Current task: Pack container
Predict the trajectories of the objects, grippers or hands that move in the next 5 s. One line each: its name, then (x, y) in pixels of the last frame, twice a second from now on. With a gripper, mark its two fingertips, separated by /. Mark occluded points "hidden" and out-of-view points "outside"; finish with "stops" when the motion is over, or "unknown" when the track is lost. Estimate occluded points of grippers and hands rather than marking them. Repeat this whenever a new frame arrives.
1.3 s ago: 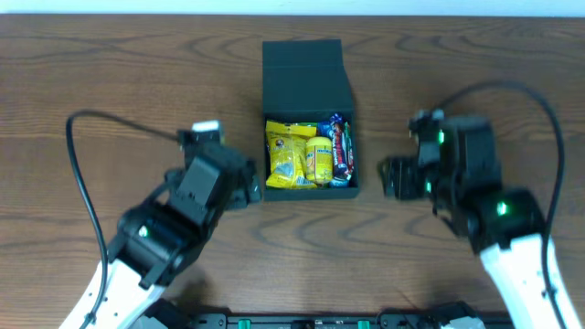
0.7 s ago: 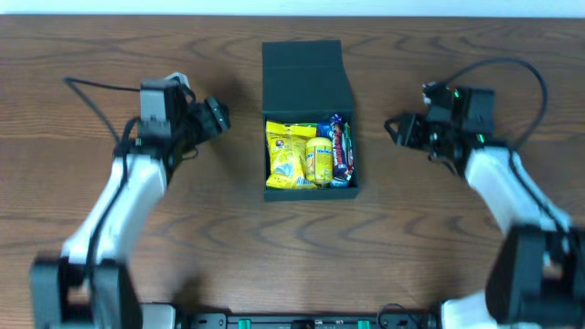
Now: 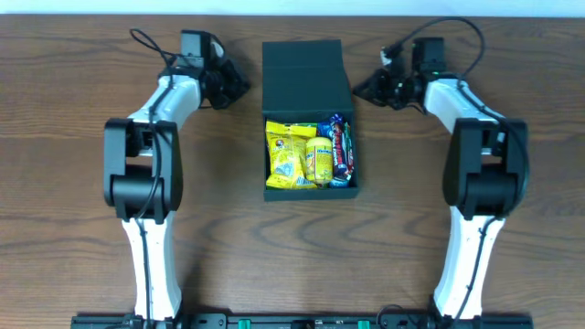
dark green box lid: (306, 77) (307, 103) (309, 130) (310, 156) stops
robot's left gripper: (250, 85)/(250, 85) (266, 83)/(267, 83) (271, 76)/(271, 76) (263, 86)/(264, 86) (228, 200)/(228, 201) (210, 232)/(247, 234) (203, 237)/(242, 238) (159, 210)/(205, 215) (162, 201)/(207, 207) stops
robot's right gripper: (353, 90)/(353, 90) (339, 82)/(339, 82) (345, 86)/(345, 86) (374, 99)/(374, 99) (400, 211)/(400, 211) (372, 253)/(409, 239) (372, 252)/(409, 240) (372, 252)/(409, 240) (372, 252)/(409, 240) (372, 252)/(409, 240) (405, 221)/(451, 220)

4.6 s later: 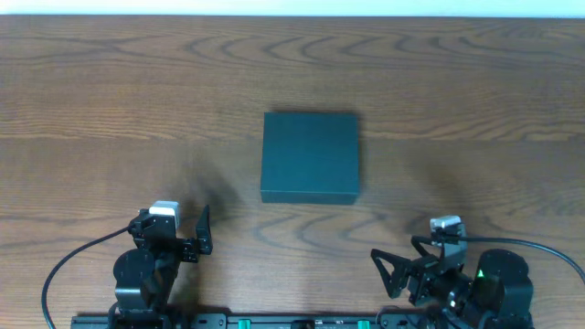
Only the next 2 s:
robot's right gripper: (373, 252)/(410, 239) (407, 217)/(454, 218) (402, 219)/(446, 221) stops

